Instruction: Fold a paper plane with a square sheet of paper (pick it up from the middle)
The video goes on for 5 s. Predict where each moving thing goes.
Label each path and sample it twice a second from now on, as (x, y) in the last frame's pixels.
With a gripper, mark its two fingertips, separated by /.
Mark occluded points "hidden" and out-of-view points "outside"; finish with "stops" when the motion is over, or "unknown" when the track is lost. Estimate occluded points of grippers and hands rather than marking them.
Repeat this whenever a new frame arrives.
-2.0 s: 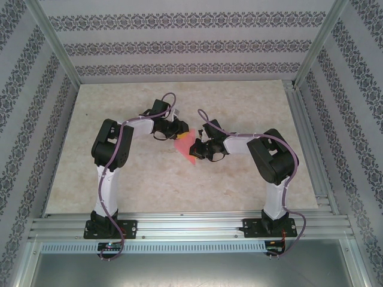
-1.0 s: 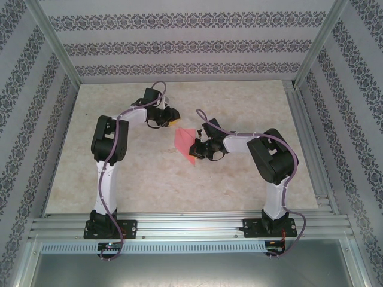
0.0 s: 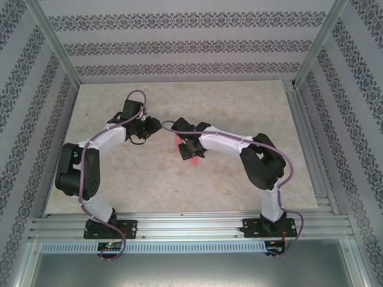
robot's left gripper: (156, 131)/(160, 128) (152, 133)/(156, 130) (152, 134)/(156, 131) (154, 138)/(158, 134) (161, 145)/(165, 141) (168, 148)/(172, 143) (173, 151)/(177, 146) (178, 151)/(182, 147) stops
robot's right gripper: (186, 155)/(194, 152) (190, 155)/(199, 152) (190, 158)/(196, 156) (187, 158)/(193, 157) (192, 156)/(193, 156) (193, 150)/(199, 152) (193, 153)/(201, 156) (191, 154)/(197, 156) stops

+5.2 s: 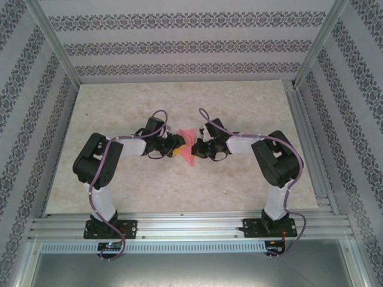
pink folded paper: (187, 144) (186, 141) (186, 140) (186, 140) (187, 140) (187, 139) (189, 133) (187, 123) (189, 144) (197, 152) (196, 152)
robot's left gripper: (181, 151)/(186, 145) (180, 156)/(185, 149) (186, 160)/(190, 155) (188, 161)/(192, 157) (190, 161)/(193, 158) (191, 159)/(192, 158) (189, 156)/(190, 156) (170, 148)/(170, 148) (177, 161)/(178, 163) (195, 173)/(204, 183) (171, 151)/(181, 151)
robot's right gripper: (191, 154)/(191, 154) (190, 151)/(190, 151) (190, 150)/(190, 150) (190, 150)/(190, 150) (190, 149)/(190, 149) (190, 149)/(191, 149) (199, 145)/(203, 148) (223, 138)/(227, 141) (238, 140)/(242, 144) (235, 143)/(240, 146) (216, 148)/(222, 151)

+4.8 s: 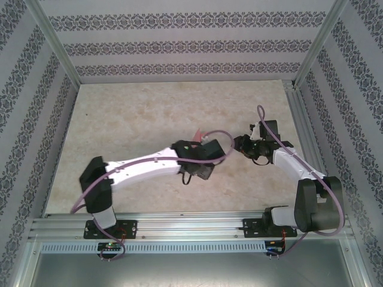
pink folded paper: (196, 152) (196, 152) (198, 151) (207, 150) (218, 150) (220, 150) (210, 152) (202, 153) stops
robot's left gripper: (195, 164)/(206, 170) (173, 160)/(177, 160) (186, 165)/(189, 164) (200, 164)/(204, 163) (210, 160)/(213, 159) (208, 161)/(211, 161) (196, 152)/(200, 151) (193, 152)/(195, 151) (196, 155)/(198, 154) stops
robot's right gripper: (231, 145)/(236, 149) (195, 150)/(204, 151) (195, 150)/(201, 151) (211, 152)/(216, 154) (220, 154)/(225, 156) (219, 157)/(223, 159) (213, 158)/(216, 159) (201, 158)/(204, 159) (203, 157)/(210, 159) (205, 159)/(213, 162) (204, 159)/(208, 161)

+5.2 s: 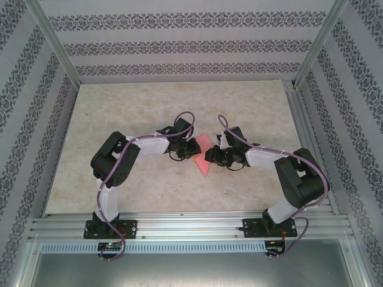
pink folded paper: (204, 152) (203, 152) (203, 154) (203, 157) (203, 158) (201, 159) (199, 157) (197, 153) stops
robot's left gripper: (197, 154)/(199, 153) (197, 154)/(200, 152) (198, 151)/(208, 144) (203, 154)/(211, 144) (204, 152)/(208, 148) (201, 152)/(204, 150) (199, 151)/(200, 150) (192, 149)/(192, 149) stops

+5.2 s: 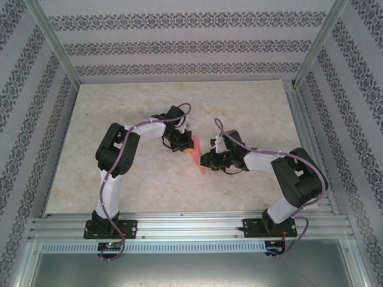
robot's right gripper: (198, 164)/(200, 165) (203, 163)/(208, 163) (202, 168)/(206, 167) (204, 168)/(205, 168) (205, 169)/(207, 168) (203, 164)/(206, 164) (199, 162)/(200, 163) (200, 165)/(201, 165) (200, 163)/(201, 164) (200, 165)/(201, 166) (201, 161)/(202, 162)

